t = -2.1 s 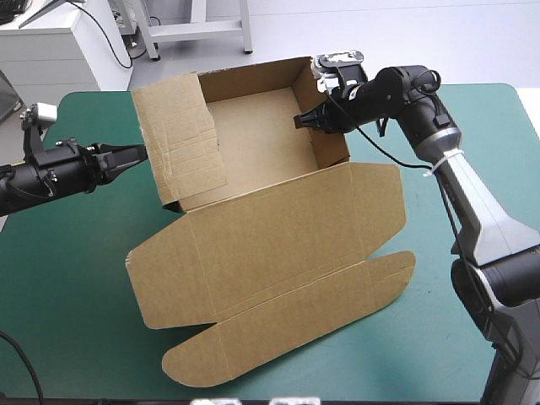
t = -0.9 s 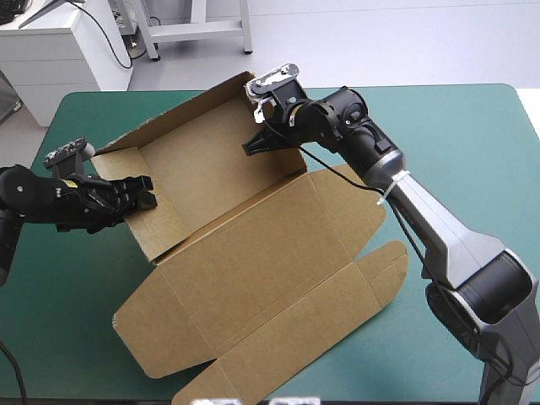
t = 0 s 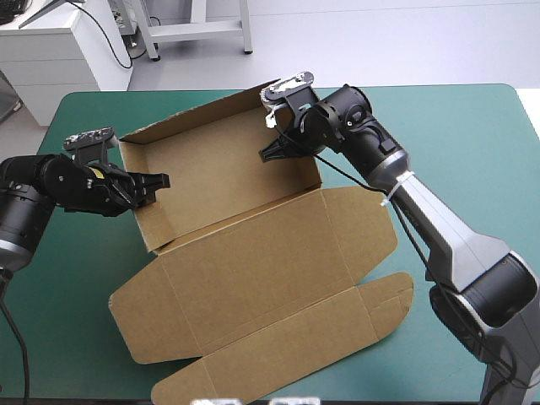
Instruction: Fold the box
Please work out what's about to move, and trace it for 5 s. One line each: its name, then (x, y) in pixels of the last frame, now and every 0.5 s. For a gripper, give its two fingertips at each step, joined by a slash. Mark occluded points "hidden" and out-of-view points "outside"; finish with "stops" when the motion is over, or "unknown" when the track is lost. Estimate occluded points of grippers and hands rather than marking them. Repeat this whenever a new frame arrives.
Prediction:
brown cardboard box: (254, 249) (255, 249) (274, 258) (271, 256) (271, 256) (263, 253) (256, 252) (261, 240) (276, 251) (272, 286) (272, 288)
left gripper: (153, 196)/(154, 201) (155, 195)/(155, 200) (174, 194)/(175, 199) (174, 198)/(175, 203) (161, 202)/(161, 207) (152, 200)/(152, 205) (153, 190)/(147, 198) (168, 165)/(157, 170) (196, 167)/(186, 169) (208, 196)/(199, 196) (214, 201)/(190, 197)
right gripper: (292, 150)/(298, 149) (292, 150)/(298, 149) (297, 156)/(303, 153) (292, 152)/(298, 149) (291, 151)/(297, 149) (292, 157)/(298, 154) (301, 159)/(306, 157) (321, 153)/(327, 152) (338, 168)/(344, 167) (338, 208)/(345, 207) (334, 210)/(353, 204)

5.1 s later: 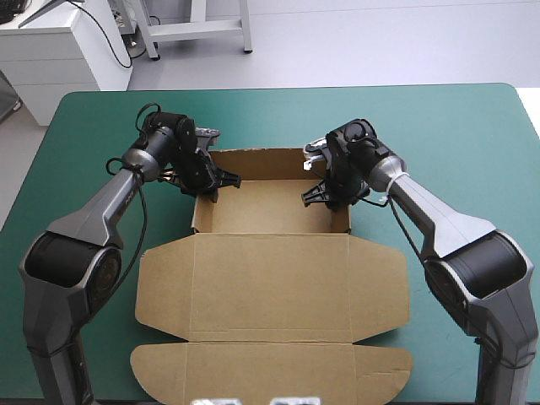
brown cardboard box: (272, 288) (272, 288) (272, 288) (272, 288) (272, 288) (275, 287) (307, 275) (384, 233) (426, 233) (444, 234) (444, 234)
left gripper: (215, 202)/(189, 197) (223, 176)/(193, 173) (202, 142)/(172, 140) (163, 153)/(136, 149) (152, 258)/(122, 255) (141, 309)/(109, 307) (137, 317)/(104, 316) (134, 327)/(100, 326) (132, 320)/(98, 319) (132, 315)/(98, 315) (133, 314)/(100, 314)
right gripper: (333, 210)/(354, 203) (327, 180)/(351, 174) (334, 162)/(362, 157) (338, 165)/(370, 163) (335, 188)/(361, 186) (335, 202)/(351, 201) (363, 190)/(370, 188) (457, 163)/(465, 162) (502, 167)/(517, 169) (512, 154)/(538, 161) (492, 177)/(524, 184)

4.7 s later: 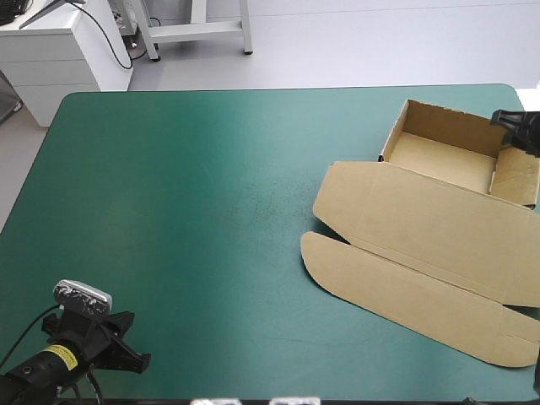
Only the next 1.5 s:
right gripper: (505, 143)/(536, 152) (482, 206)/(514, 211) (459, 269)/(493, 270) (444, 309)/(479, 308)

